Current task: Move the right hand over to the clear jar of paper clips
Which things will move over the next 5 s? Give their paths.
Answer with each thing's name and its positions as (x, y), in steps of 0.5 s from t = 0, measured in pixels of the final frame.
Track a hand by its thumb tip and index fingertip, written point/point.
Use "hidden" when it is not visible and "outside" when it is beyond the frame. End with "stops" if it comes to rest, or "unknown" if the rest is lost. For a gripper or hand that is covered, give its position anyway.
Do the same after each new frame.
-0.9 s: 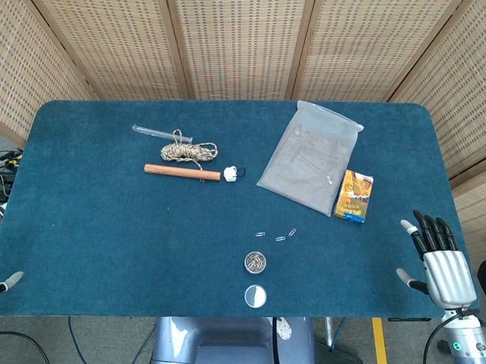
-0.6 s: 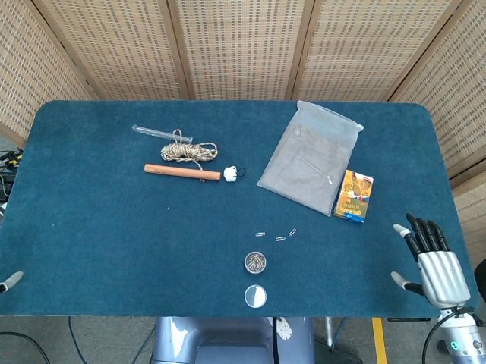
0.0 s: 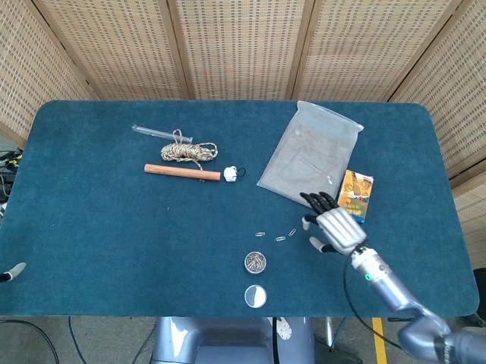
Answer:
right robot hand: (311, 239)/(306, 228) (287, 232)/(281, 224) (288, 235)/(283, 228) (290, 236)/(285, 230) (291, 237)/(286, 231) (292, 237)/(288, 231) (292, 237)/(290, 233) (283, 238)/(281, 235) (257, 255)/(255, 252) (248, 261)/(247, 259) (254, 261)/(252, 259)

